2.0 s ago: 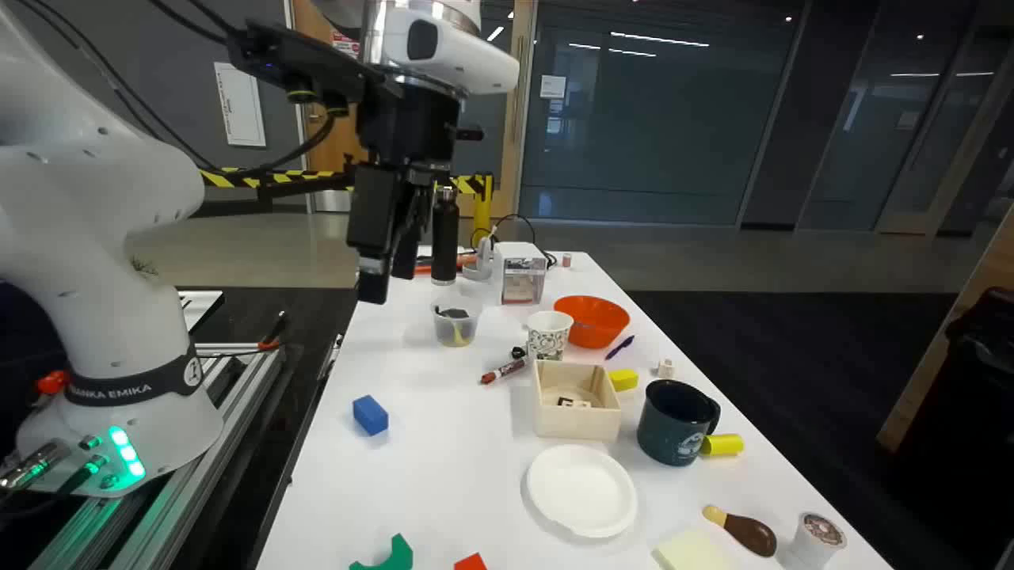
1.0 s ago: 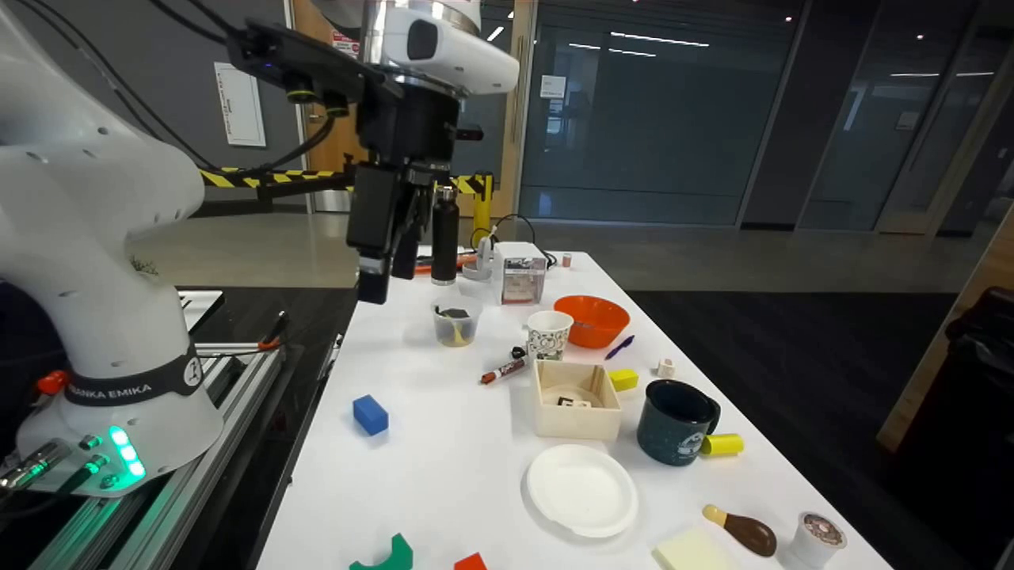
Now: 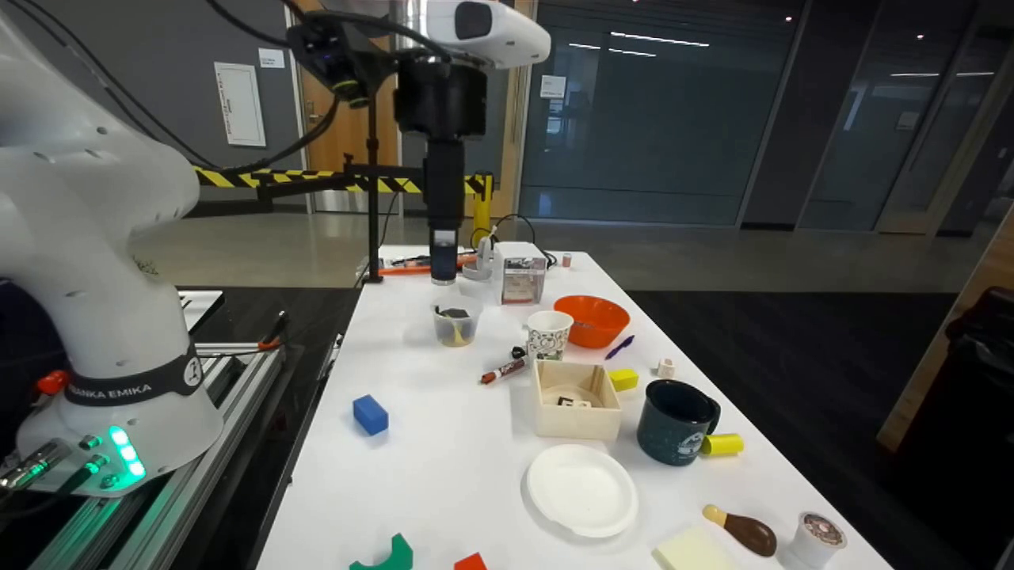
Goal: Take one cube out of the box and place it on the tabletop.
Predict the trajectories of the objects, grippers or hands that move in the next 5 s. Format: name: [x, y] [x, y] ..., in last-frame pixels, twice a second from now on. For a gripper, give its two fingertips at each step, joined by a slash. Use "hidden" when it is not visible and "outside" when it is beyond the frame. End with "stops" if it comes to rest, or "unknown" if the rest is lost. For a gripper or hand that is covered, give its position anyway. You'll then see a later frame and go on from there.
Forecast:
gripper: [445, 273]/[442, 257] [514, 235]/[473, 230] [529, 219]/[479, 219] [529, 223]/[495, 214] [571, 235]/[551, 219] [623, 244]/[601, 224] [615, 241]/[592, 223] [606, 275]/[585, 253] [602, 306]/[582, 281] [600, 327]/[581, 300] [601, 332]/[581, 305]

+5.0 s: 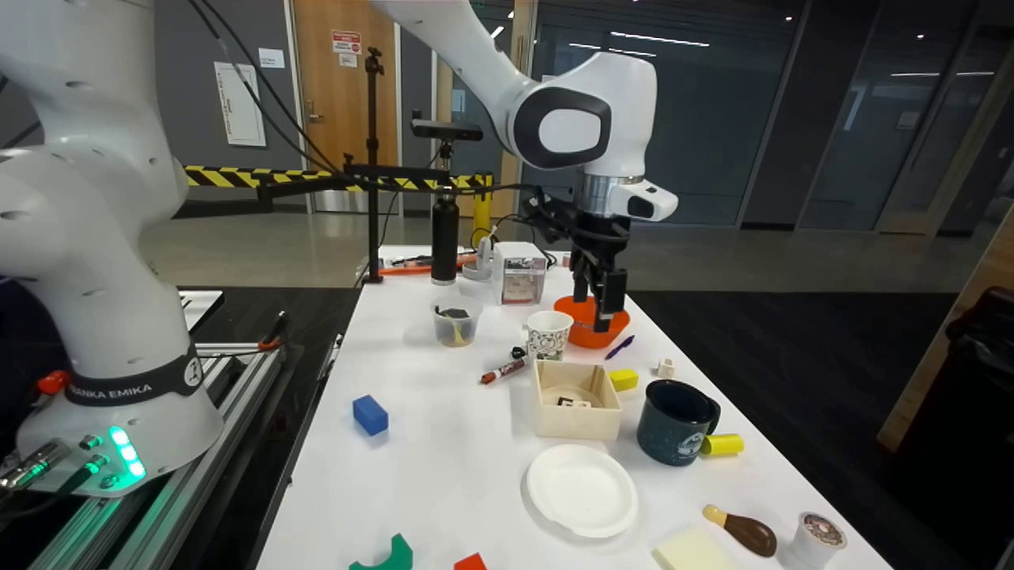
gripper: [601, 332]/[581, 305] [580, 373]/[563, 343] [576, 392]/[559, 360] [574, 400]/[554, 367] [571, 402]/[545, 371] [577, 394]/[552, 362] [582, 389]/[569, 358] [576, 394]/[574, 362] [564, 388]/[571, 357] [570, 392]/[579, 362] [550, 396]/[567, 369]

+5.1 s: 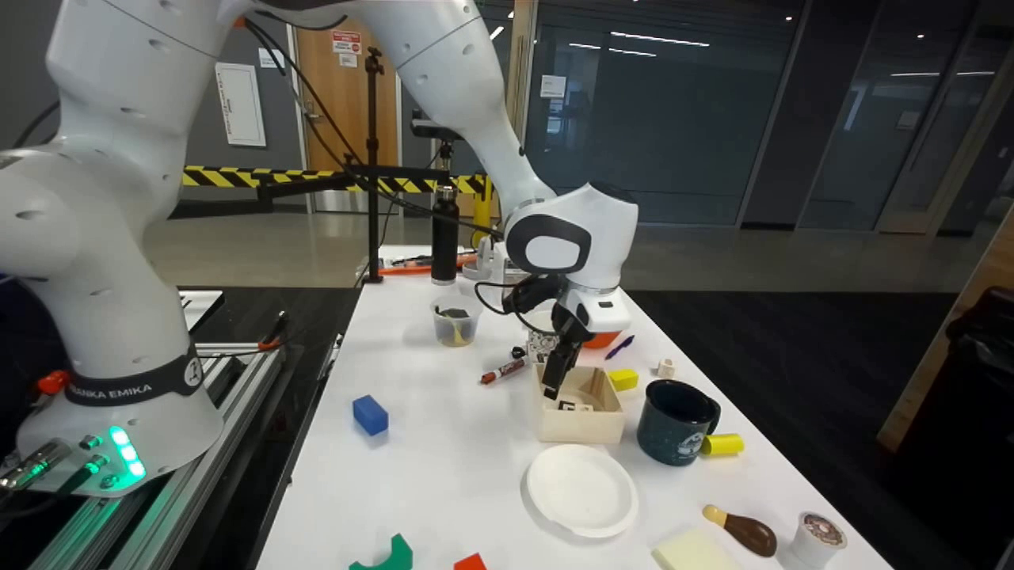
gripper: [551, 397]/[568, 370] [562, 399]/[582, 371] [562, 402]/[585, 375] [556, 415]/[580, 389] [565, 422]/[590, 395] [568, 430]/[595, 404] [565, 429]/[592, 403] [571, 417]/[586, 402] [564, 424]/[578, 409] stops

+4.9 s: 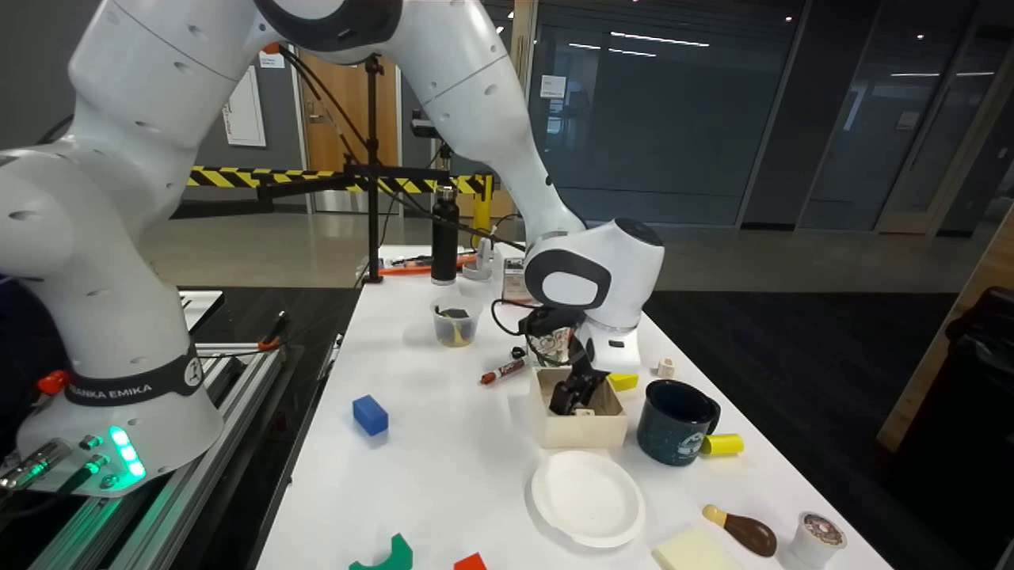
gripper: [560, 424]/[582, 405] [561, 417]/[580, 401] [567, 398]/[588, 383] [572, 403]/[595, 391] [567, 410]/[592, 401] [567, 413]/[598, 407] [569, 402]/[598, 398] [568, 404]/[596, 401] [566, 416]/[598, 414] [577, 422]/[594, 420] [576, 413]/[593, 411]

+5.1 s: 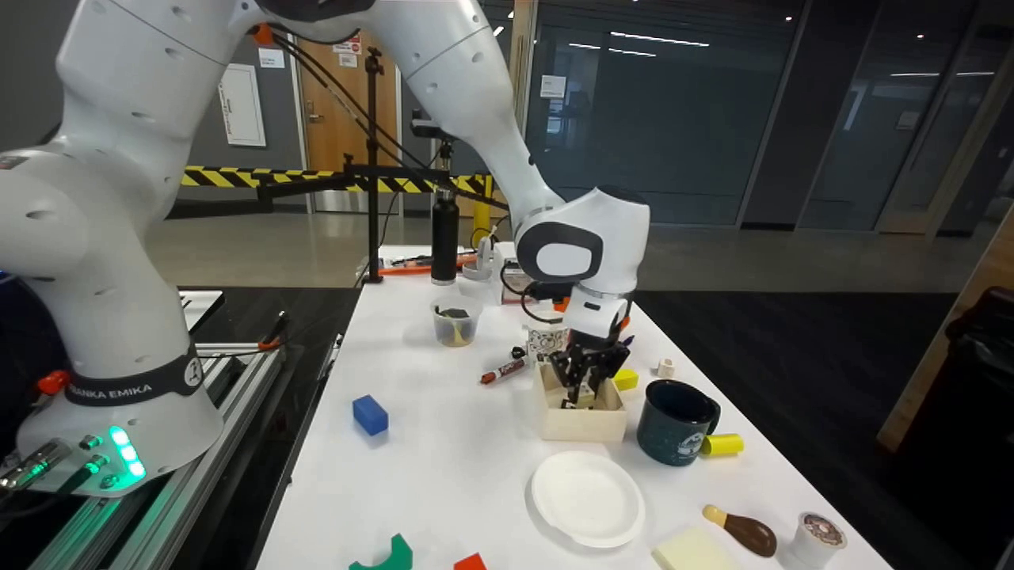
small wooden letter cube: [583, 399] [567, 361] [543, 356] [515, 368] [500, 379] [505, 387] [513, 394] [509, 400] stops
gripper: [574, 401]/[590, 398] [559, 367]/[572, 360] [537, 364]/[544, 354] [514, 378]/[516, 367] [502, 388]/[500, 377] [509, 397]/[505, 386] [518, 403]/[513, 392] [515, 407]/[510, 395] [509, 417]/[502, 398] [526, 414]/[513, 382] [548, 390]/[540, 357]

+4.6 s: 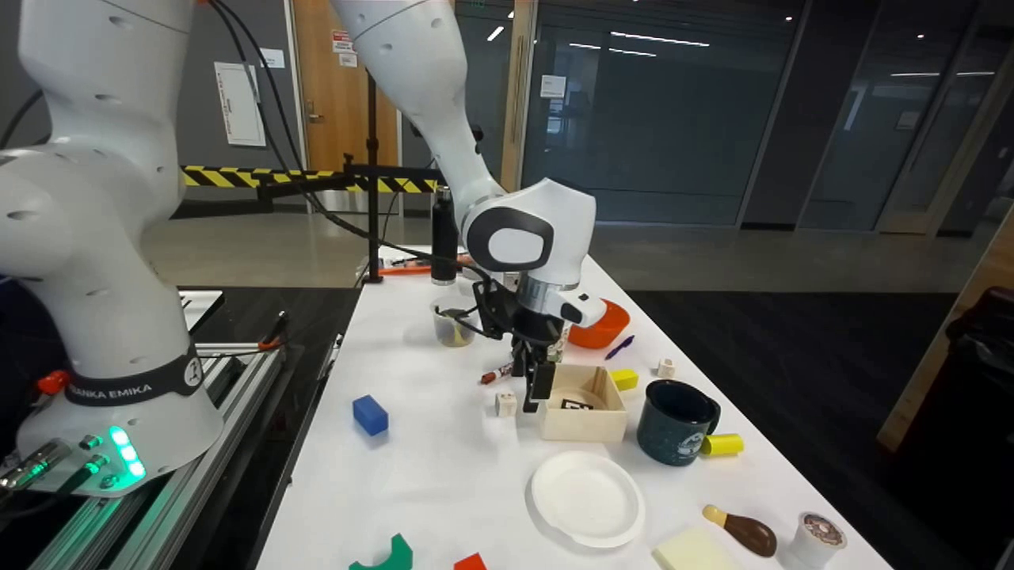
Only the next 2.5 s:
gripper: [530, 411]/[518, 378] [555, 385]/[547, 352] [571, 378]/[559, 345] [547, 384]/[536, 352] [547, 384]/[536, 351] unknown

